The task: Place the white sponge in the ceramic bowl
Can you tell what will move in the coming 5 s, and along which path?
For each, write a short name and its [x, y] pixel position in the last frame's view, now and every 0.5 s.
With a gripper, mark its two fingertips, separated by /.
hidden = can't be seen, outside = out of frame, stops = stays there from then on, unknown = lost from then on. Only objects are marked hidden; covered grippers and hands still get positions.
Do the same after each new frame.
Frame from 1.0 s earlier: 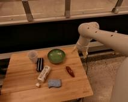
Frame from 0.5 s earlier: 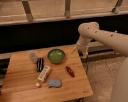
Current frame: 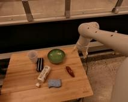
robot's right gripper: [73, 54]/[84, 58] [73, 54]/[84, 58] [73, 54]/[84, 58] [68, 56]/[80, 58] [61, 59]/[73, 59] [59, 63]/[71, 61] [53, 74]/[65, 70] [52, 76]/[63, 71] [51, 80]/[61, 75] [52, 83]/[62, 79] [53, 85]/[62, 81]

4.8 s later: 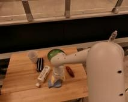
light blue-gray sponge: [55, 83] [53, 84] [51, 80] [49, 77] [50, 70] [54, 62] [56, 61] [58, 53] [58, 50] stops
robot's right gripper: [53, 84]/[63, 80] [55, 84]/[59, 82] [56, 83]/[57, 82] [53, 78]/[54, 78] [54, 68]/[55, 68] [60, 61]/[60, 60] [60, 61]/[61, 60] [63, 54]/[63, 54] [61, 52]/[62, 52] [60, 51]/[63, 52] [57, 51]/[66, 52]

